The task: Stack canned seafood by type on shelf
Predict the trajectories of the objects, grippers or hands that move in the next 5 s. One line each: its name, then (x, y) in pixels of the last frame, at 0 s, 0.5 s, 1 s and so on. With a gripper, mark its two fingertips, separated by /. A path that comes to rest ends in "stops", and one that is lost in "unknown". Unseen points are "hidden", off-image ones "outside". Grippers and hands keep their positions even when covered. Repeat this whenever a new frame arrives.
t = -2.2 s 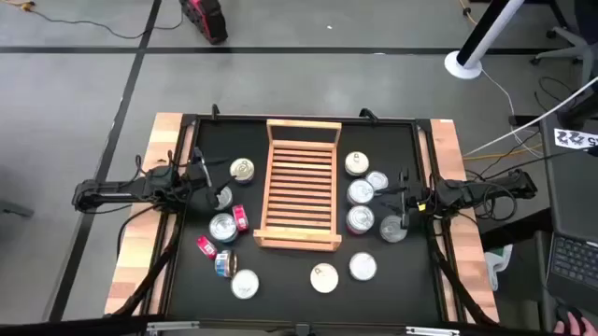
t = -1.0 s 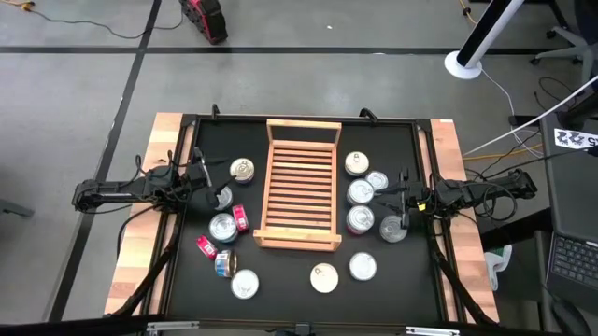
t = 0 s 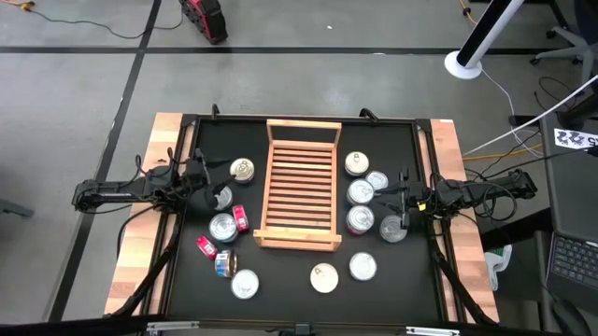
left gripper: (231, 160)/(235, 175) (233, 160)/(235, 172) (230, 154)/(232, 166) (233, 155)/(235, 166) (238, 169)/(237, 178) (240, 186)/(227, 194) (245, 198)/(228, 202) (246, 201)/(228, 205) (247, 204)/(229, 208) (248, 208)/(229, 211) (249, 210)/(229, 214)

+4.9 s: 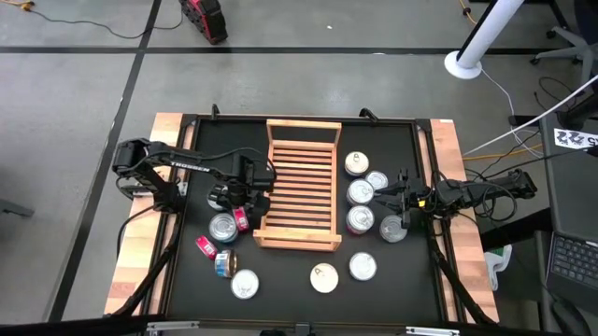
red seafood can: (240, 217) (242, 220) (243, 220) (243, 218) (243, 218) (247, 215) (266, 189) (278, 169) hidden hidden hidden
left gripper: (249, 210)/(229, 214) (250, 212)/(230, 216) (251, 213)/(233, 216) (251, 213)/(235, 215) (251, 214)/(235, 215) (256, 211)/(240, 209) (271, 189)/(259, 180) (283, 172)/(278, 157) (286, 171)/(285, 154) stops

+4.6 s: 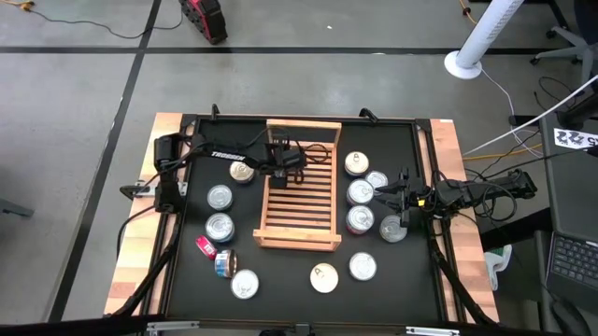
left gripper: (288, 173)/(289, 152) (285, 174)/(286, 152) (276, 176)/(277, 152) (247, 185)/(249, 164) (222, 211)/(231, 195) (202, 242)/(218, 230) (199, 252)/(217, 238) (200, 255)/(218, 241) stops

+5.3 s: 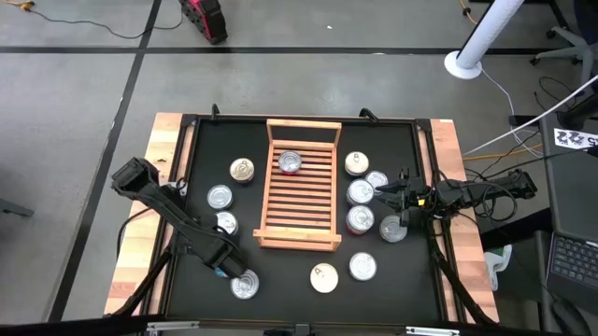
left gripper: (203, 252)/(216, 243) (206, 245)/(220, 236) (235, 210)/(242, 198) (264, 175)/(265, 161) (285, 165)/(284, 149) (293, 168)/(293, 152) (294, 169)/(294, 153) (294, 169)/(294, 153) (292, 169)/(294, 152) (289, 170)/(293, 150) (281, 181)/(286, 159)

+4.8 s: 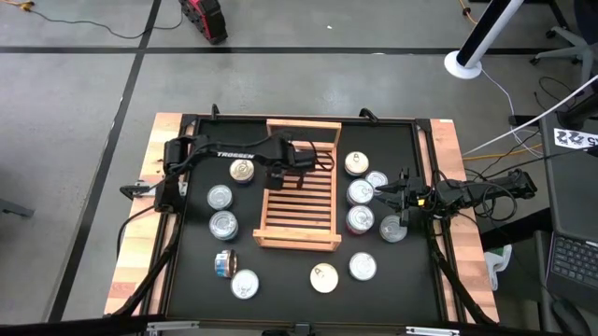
blue can with gold lid: (225, 264) (225, 264) (225, 264) (225, 264) hidden hidden hidden hidden hidden (241, 241) (261, 199)
left gripper: (289, 172)/(292, 148) (269, 195)/(277, 174) (250, 218)/(261, 199) (231, 242)/(245, 225) (218, 263)/(236, 249) (215, 270)/(235, 257) (217, 272)/(235, 259) (219, 273)/(235, 259) (222, 269)/(236, 253) (233, 248)/(243, 230) (256, 206)/(262, 188)

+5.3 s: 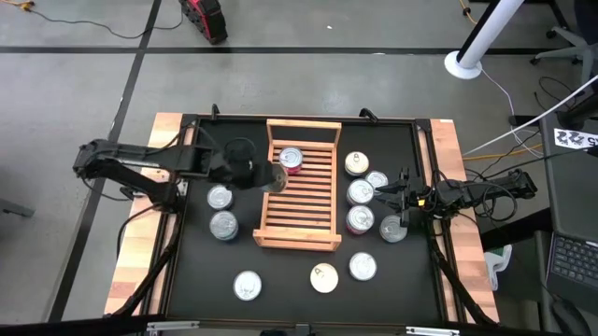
blue can with gold lid: (274, 177) (286, 177) (290, 182) (290, 184) (287, 187) (285, 181) stops
left gripper: (271, 184)/(274, 165) (281, 182)/(287, 164) (284, 187)/(292, 169) (283, 189)/(292, 172) (278, 191)/(292, 174) (274, 187)/(287, 174) (268, 183)/(284, 179) (263, 181)/(280, 176) (257, 179)/(276, 173) (251, 178)/(272, 171) (247, 176)/(268, 169)

